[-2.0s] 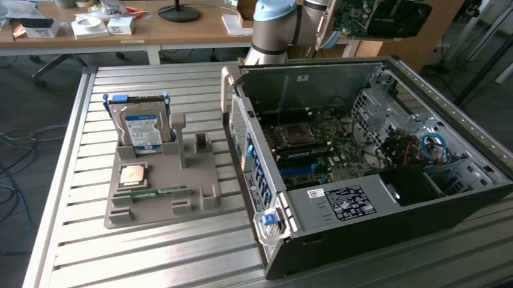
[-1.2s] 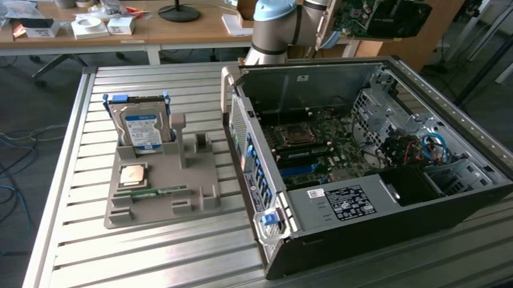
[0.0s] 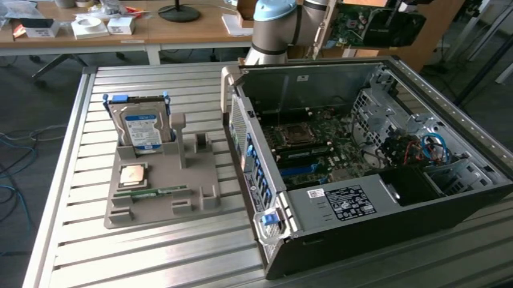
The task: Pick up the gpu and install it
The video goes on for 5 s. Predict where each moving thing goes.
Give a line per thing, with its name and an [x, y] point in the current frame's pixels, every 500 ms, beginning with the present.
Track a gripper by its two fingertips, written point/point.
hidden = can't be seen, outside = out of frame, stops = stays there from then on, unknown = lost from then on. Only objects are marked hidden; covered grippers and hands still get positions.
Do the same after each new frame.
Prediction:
graphics card: [370, 26] [367, 32] [365, 37] [363, 42] [360, 47] [359, 51] [357, 56] [355, 60] [354, 63] [352, 68] [350, 73]
gripper: [386, 19]/[391, 24] [383, 25]/[388, 30] [381, 31]/[386, 36] [378, 36]/[383, 42] [376, 41]/[381, 47] [375, 45]/[379, 51] [373, 49]/[377, 55] [371, 53]/[376, 59] [369, 58]/[374, 63] [367, 62]/[372, 68] [365, 67]/[370, 72]

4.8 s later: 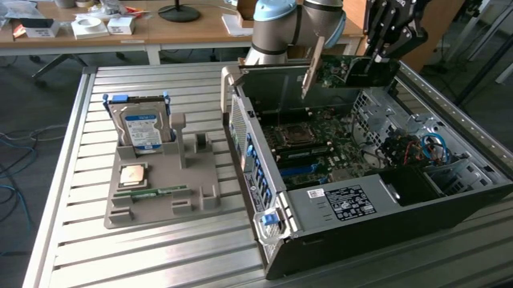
graphics card: [351, 71] [349, 76] [347, 80] [346, 84] [344, 89] [342, 93] [340, 97] [338, 101] [337, 103] [336, 106] [335, 108]
gripper: [366, 65]/[370, 70] [364, 69]/[368, 75] [362, 74]/[366, 80] [360, 78]/[364, 84] [358, 83]/[362, 88] [356, 87]/[360, 93] [354, 91]/[358, 97] [351, 95]/[355, 101] [349, 98]/[353, 104] stops

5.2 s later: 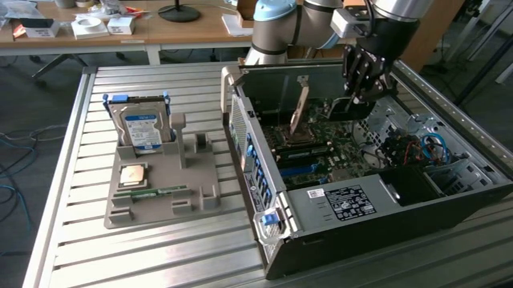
graphics card: [335, 109] [334, 112] [334, 115] [333, 118] [333, 122] [332, 125] [332, 128] [331, 129] stops
gripper: [347, 103]/[351, 109] [345, 107]/[349, 112] [343, 110]/[347, 116] [342, 113]/[346, 119] [341, 116]/[345, 122] [339, 119]/[343, 125] [338, 122]/[342, 127] [336, 124]/[341, 130] stops

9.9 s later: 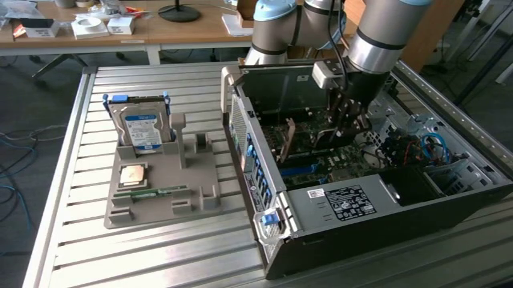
graphics card: [323, 139] [322, 141] [321, 142] [320, 142] [319, 143] [318, 144] [317, 145] [316, 146] [314, 146] stops
gripper: [332, 134]/[335, 140] [331, 135]/[334, 141] [329, 137]/[333, 143] [329, 137]/[332, 143] [325, 138]/[328, 143] [326, 139]/[329, 145] [327, 141]/[330, 146] [325, 141]/[329, 147] [322, 142]/[325, 148] stops

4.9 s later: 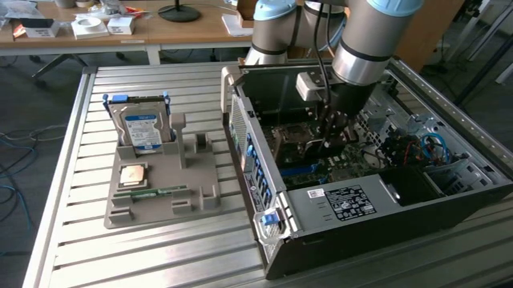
graphics card: [312, 147] [309, 148] [306, 149] [305, 150] [305, 152] [304, 152] stops
gripper: [320, 144]/[324, 150] [317, 145]/[320, 151] [315, 147]/[318, 153] [314, 148]/[318, 154] [314, 149]/[317, 155] [313, 149]/[316, 155] stops

